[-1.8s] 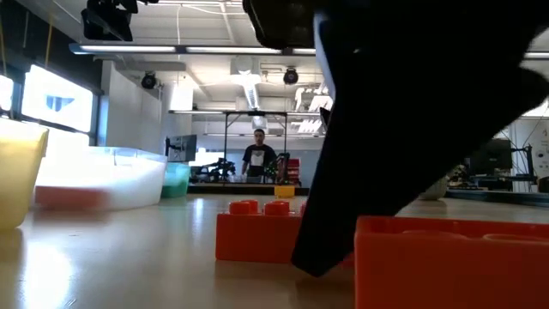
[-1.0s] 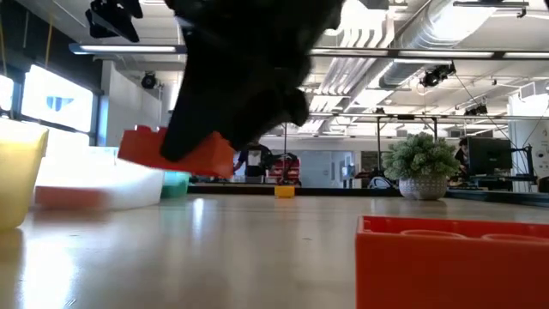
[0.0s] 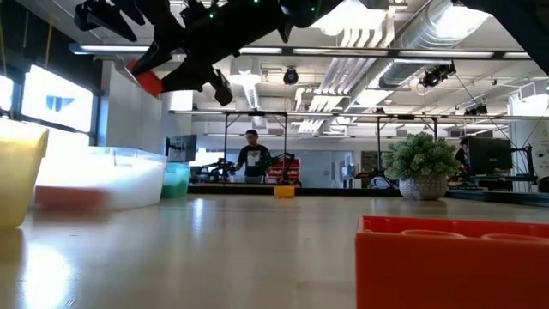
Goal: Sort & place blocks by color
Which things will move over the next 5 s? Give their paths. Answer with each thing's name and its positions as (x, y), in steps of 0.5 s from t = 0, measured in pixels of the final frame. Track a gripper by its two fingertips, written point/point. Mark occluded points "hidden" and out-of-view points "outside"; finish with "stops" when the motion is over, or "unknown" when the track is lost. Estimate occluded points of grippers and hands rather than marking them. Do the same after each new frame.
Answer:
red block: (144, 78) (127, 126) (130, 161) (133, 197) stops
yellow block: (284, 191) (284, 191) (284, 191) (284, 191) (284, 191) (284, 191) (284, 191) (284, 191) (302, 189) (312, 192) (314, 191)
robot's left gripper: (136, 40)/(143, 28) (137, 40)/(143, 28) (137, 40)/(142, 28) (139, 42)/(144, 31) (142, 47)/(148, 39) (162, 27)/(172, 21) (165, 10)/(177, 6) stops
robot's right gripper: (135, 75)/(147, 86) (116, 121)/(130, 134) (117, 115)/(138, 134) (168, 107)/(186, 121) (224, 136)/(239, 142) (258, 154)/(273, 159) (267, 165)/(280, 168) (271, 180)/(284, 181) (277, 196)/(290, 195) (292, 190)/(305, 188) (307, 190)/(322, 187)

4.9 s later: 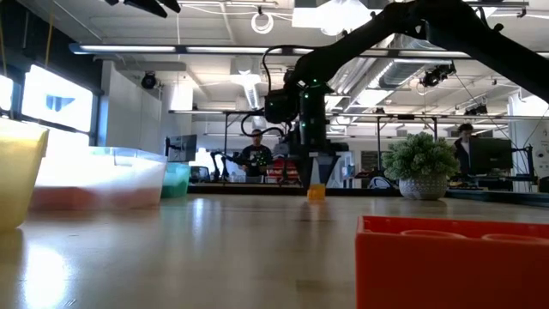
yellow block: (316, 192) (305, 188) (295, 184) (274, 148) (242, 67) (238, 1) hidden hidden hidden hidden (141, 1)
robot's left gripper: (164, 11)/(176, 8) (164, 10)/(176, 8) (171, 10)/(181, 6) (177, 16)/(182, 7) (172, 30)/(173, 15) (187, 19)/outside (205, 2)/outside outside outside outside (183, 11)/(179, 1)
robot's right gripper: (307, 190)/(322, 187) (307, 190)/(322, 189) (306, 189)/(311, 189) (271, 160)/(277, 162) (241, 61)/(246, 66) outside outside outside outside outside outside

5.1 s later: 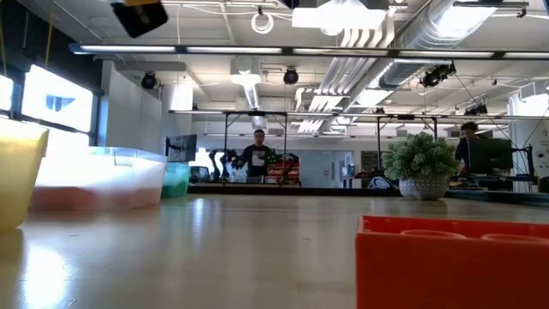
red block: (463, 268) (463, 268) (463, 268) (463, 268) (463, 268) (463, 268) (463, 268) (463, 268) (389, 247) (297, 195) (205, 124)
robot's left gripper: (155, 14)/(149, 4) (14, 8)/outside outside outside outside outside (7, 58)/outside (9, 59)/outside (22, 39)/outside outside outside
robot's right gripper: outside outside outside outside outside outside outside/(485, 129) outside outside (216, 154)/(238, 167) (144, 86)/(156, 95)

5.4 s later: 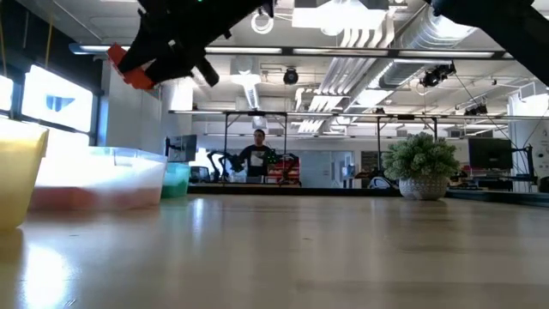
red block: (131, 68) (128, 99) (109, 152) (97, 191) (101, 197) stops
robot's left gripper: outside (148, 1)/outside (161, 26)/(163, 14) (151, 15)/outside (130, 18)/(122, 1) (126, 51)/(116, 35) (132, 79)/(120, 65) (133, 83)/(122, 69) stops
robot's right gripper: (124, 72)/(134, 81) (115, 110)/(125, 118) (118, 121)/(136, 133) (114, 97)/(137, 117) (149, 84)/(172, 101) (178, 37)/(201, 56) (216, 19)/(237, 37) outside outside/(375, 0) (401, 52)/(406, 60) (419, 96)/(423, 106)

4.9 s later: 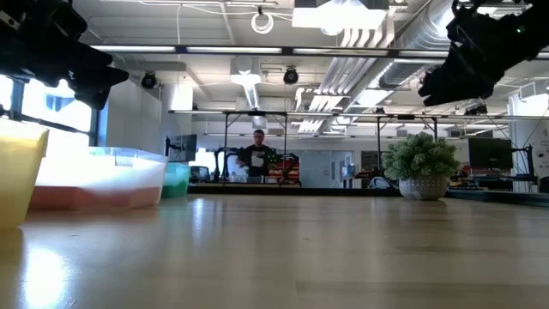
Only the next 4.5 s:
robot's right gripper: (417, 94)/(422, 103) (428, 98)/(432, 109) (438, 94)/(433, 111) (446, 72)/(432, 95) stops

